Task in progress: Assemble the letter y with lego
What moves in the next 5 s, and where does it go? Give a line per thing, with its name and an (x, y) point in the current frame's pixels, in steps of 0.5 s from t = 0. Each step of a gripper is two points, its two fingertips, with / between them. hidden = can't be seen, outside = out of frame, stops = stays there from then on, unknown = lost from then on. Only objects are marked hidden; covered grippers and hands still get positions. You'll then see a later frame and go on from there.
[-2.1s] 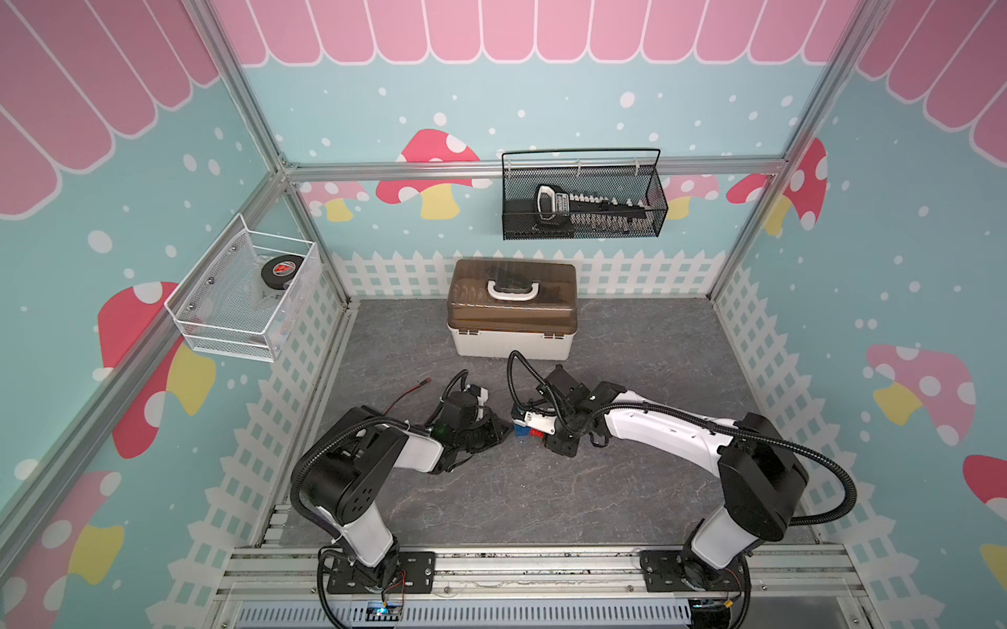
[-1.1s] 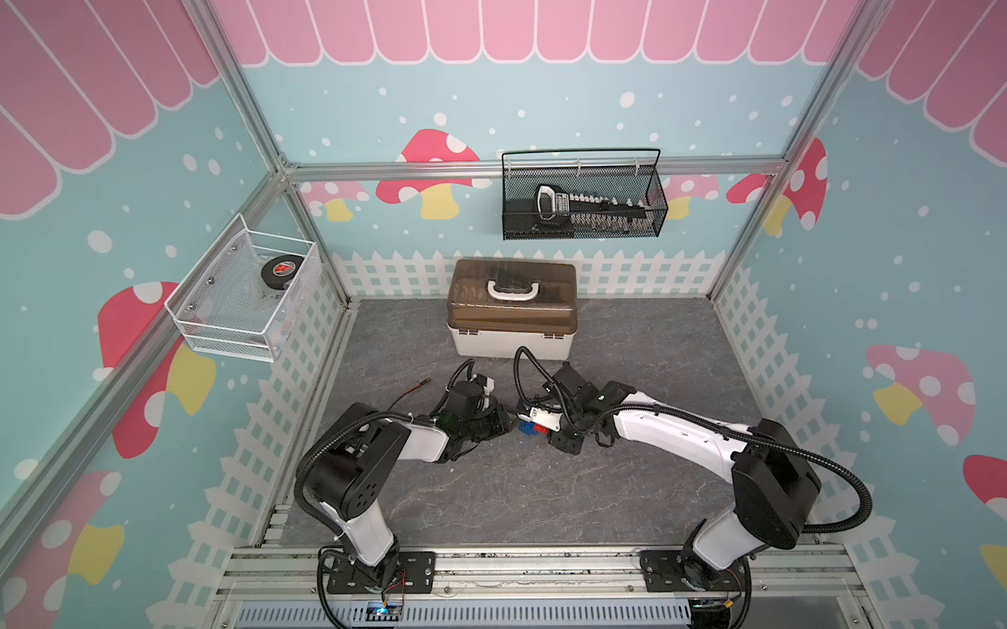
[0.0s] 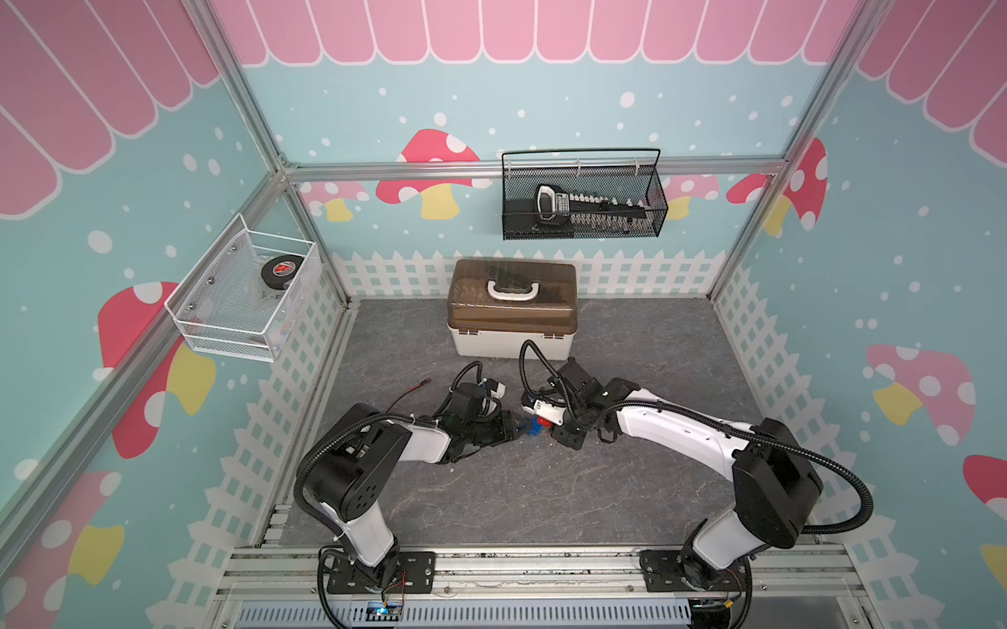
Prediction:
robot's left gripper: (519, 430)/(531, 426) (521, 427)/(530, 424) (521, 427)/(530, 424) (521, 427)/(530, 424) (521, 427)/(530, 424) (521, 427)/(530, 424) (521, 427)/(530, 423) (519, 427)/(528, 423) (509, 430)/(519, 425) (495, 426)/(505, 420) (482, 423)/(493, 416)
robot's right gripper: (554, 434)/(559, 422) (548, 430)/(553, 419) (543, 426)/(548, 415) (540, 427)/(545, 416) (540, 428)/(545, 417) (539, 429)/(545, 419) (538, 428)/(545, 418) (538, 428)/(545, 418) (538, 429)/(545, 419) (539, 429)/(546, 419) (531, 439)/(538, 431)

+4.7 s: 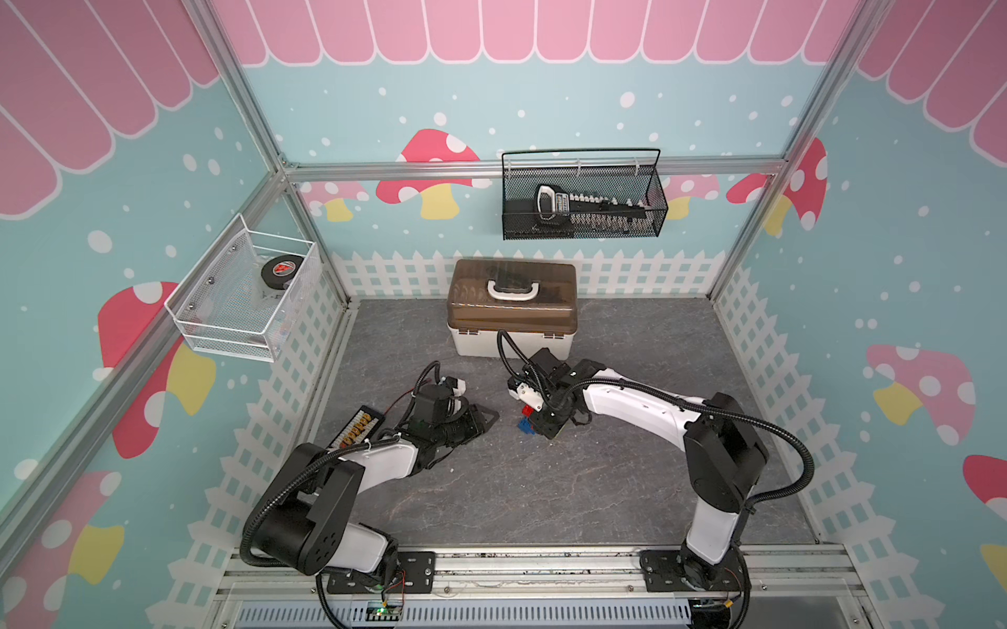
multicoloured lego assembly: (535, 421) (522, 442) (518, 447) (516, 448) (518, 453) (524, 446) stops
robot's left gripper: (488, 422)/(498, 416) (480, 423)/(491, 416) (478, 425)/(489, 418) (477, 427)/(488, 420) (477, 429)/(488, 422) (478, 435)/(490, 428) (487, 433)/(498, 427) (495, 453)/(505, 449) (488, 461)/(500, 456) (420, 377)/(460, 366) (379, 374)/(418, 367)
robot's right gripper: (537, 430)/(545, 420) (525, 450)/(531, 442) (517, 455)/(523, 449) (516, 456)/(522, 450) (519, 456)/(527, 449) (527, 446)/(539, 438) (539, 436)/(559, 423) (557, 424)/(583, 414) (564, 416)/(592, 407) (633, 373)/(674, 373) (665, 389)/(707, 394)

